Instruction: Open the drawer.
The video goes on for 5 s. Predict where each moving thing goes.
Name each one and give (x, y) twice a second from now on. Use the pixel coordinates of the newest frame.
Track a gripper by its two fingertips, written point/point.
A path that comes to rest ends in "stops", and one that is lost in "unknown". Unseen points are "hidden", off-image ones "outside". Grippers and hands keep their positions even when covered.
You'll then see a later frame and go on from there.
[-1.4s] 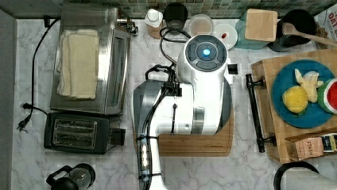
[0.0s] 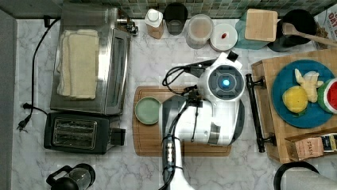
wooden drawer with black handle: (297, 107) (297, 107) (297, 107) (297, 107) (297, 107) (297, 107) (297, 107) (297, 107) (289, 108) (269, 112) (241, 117)
gripper: (219, 85)/(194, 89) (242, 91)/(217, 94) (263, 97)/(238, 98) (266, 98)/(241, 100) (263, 101)/(239, 103) (260, 104)/(236, 106) (257, 105)/(235, 107) (257, 108)/(235, 109) (250, 109)/(228, 109) (230, 111)/(209, 112) (202, 116)/(180, 118)

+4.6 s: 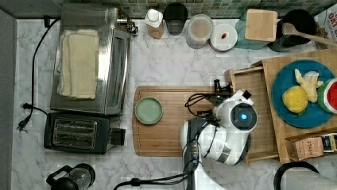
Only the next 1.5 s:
wooden drawer with black handle: (265, 112) (241, 117) stops
gripper: (225, 112)/(204, 112) (200, 116)/(178, 118) stops

